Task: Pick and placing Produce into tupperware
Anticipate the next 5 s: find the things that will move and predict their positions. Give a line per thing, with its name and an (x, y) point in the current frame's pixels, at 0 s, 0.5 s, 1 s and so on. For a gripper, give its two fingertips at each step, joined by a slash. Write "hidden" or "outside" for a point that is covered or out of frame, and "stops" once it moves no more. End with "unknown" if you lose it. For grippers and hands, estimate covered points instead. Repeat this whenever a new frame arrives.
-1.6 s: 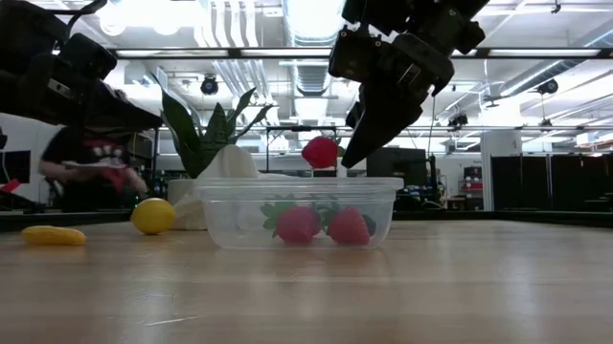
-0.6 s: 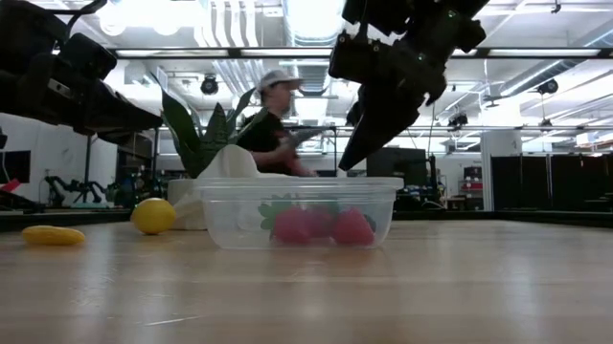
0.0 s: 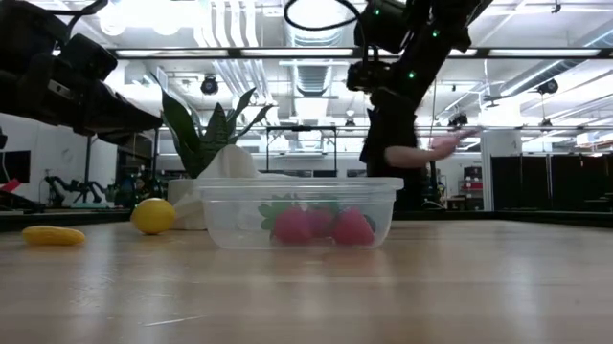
robot's right gripper: (363, 160)/(365, 159) (370, 184)/(371, 181) (378, 196)/(379, 193) (381, 202)/(382, 199) (376, 202)/(378, 200) (380, 205)/(381, 203) (375, 202)/(376, 201) (381, 228)/(381, 227) (371, 176)/(371, 175) (389, 190)/(393, 185) (390, 192)/(396, 189)

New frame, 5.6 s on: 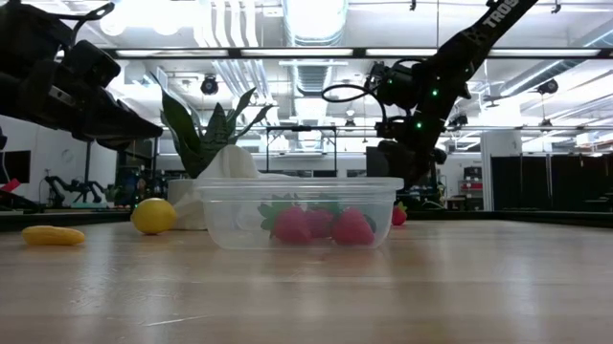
red toy strawberry: (397, 215) (397, 215) (399, 215) (407, 215) (408, 215) (412, 216) (417, 216) (404, 191) (381, 178) (356, 170) (337, 166)
robot's right gripper: (391, 192)/(402, 191) (394, 194)/(407, 194) (394, 209)/(408, 209) (393, 213)/(407, 213) (396, 214)/(407, 214) (400, 214)/(403, 214) (402, 215)/(402, 215) (391, 190)/(391, 190) (349, 120)/(349, 120) (317, 134)/(317, 134) (311, 157)/(311, 157)

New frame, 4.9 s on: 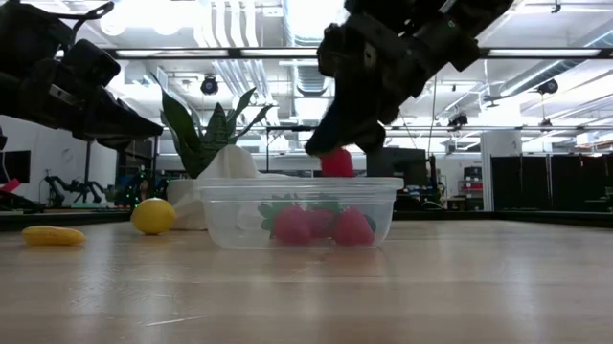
red toy strawberry: (336, 163) (339, 183) (337, 219) hidden hidden hidden hidden hidden hidden hidden hidden
robot's left gripper: (155, 136)/(155, 136) (156, 136)/(156, 136) (156, 135)/(156, 135) (155, 80)/(155, 80) (156, 83)/(156, 83) (157, 81)/(157, 81) (157, 83)/(157, 83) (157, 83)/(157, 83) (160, 66)/(157, 63) (162, 21)/(151, 8) (165, 22)/(156, 13)
robot's right gripper: (307, 149)/(307, 149) (311, 158)/(312, 160) (307, 154)/(308, 157) (292, 96)/(295, 96) (377, 39)/(377, 40) outside (482, 39)/(482, 39) (476, 71)/(476, 71) stops

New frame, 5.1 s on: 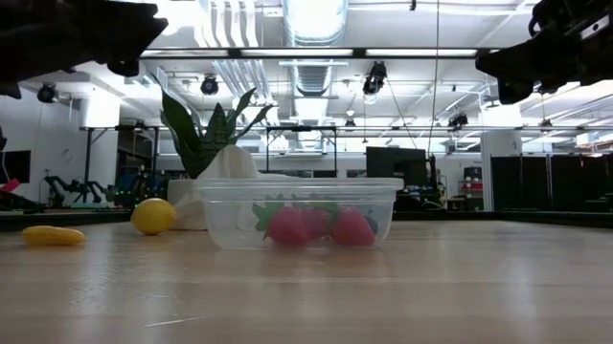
robot's left gripper: (169, 25)/(162, 17) (194, 57)/(189, 52) (171, 44)/(160, 35) (136, 62)/(126, 54) (53, 145)/(40, 138) (43, 198)/(29, 196) (39, 211)/(22, 213) (64, 197)/(41, 198) (68, 213)/(43, 217) (67, 233)/(41, 239) (64, 235)/(44, 239)

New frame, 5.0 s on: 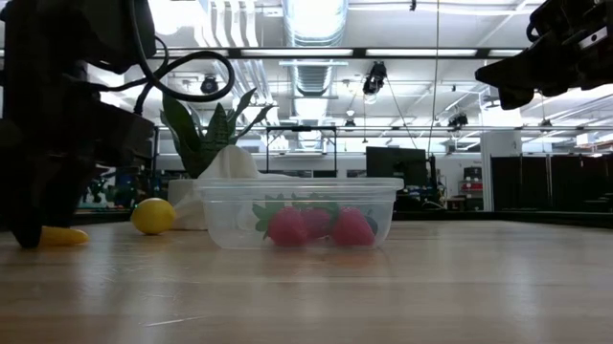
yellow toy corn cob: (54, 236) (51, 237) (126, 187) (209, 135) (265, 121) (277, 158) (284, 166) stops
robot's left gripper: (64, 235)/(44, 239) (58, 236)/(57, 236) (101, 202)/(100, 202) (222, 126)/(222, 126) (264, 122)/(263, 122) (278, 168)/(278, 168) (282, 160)/(280, 161) stops

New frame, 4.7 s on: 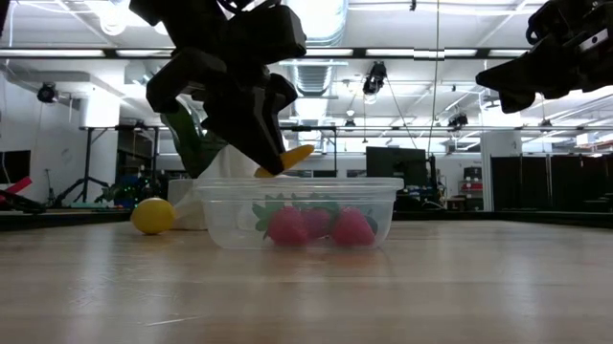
yellow toy corn cob: (284, 161) (284, 163) (275, 183) (254, 233) stops
robot's left gripper: (282, 161)/(279, 162) (281, 162)/(278, 163) (282, 163)/(279, 164) (287, 161)/(275, 164) (233, 148)/(221, 149) (152, 102)/(136, 93) (85, 109)/(57, 100) (30, 145)/outside outside outside outside

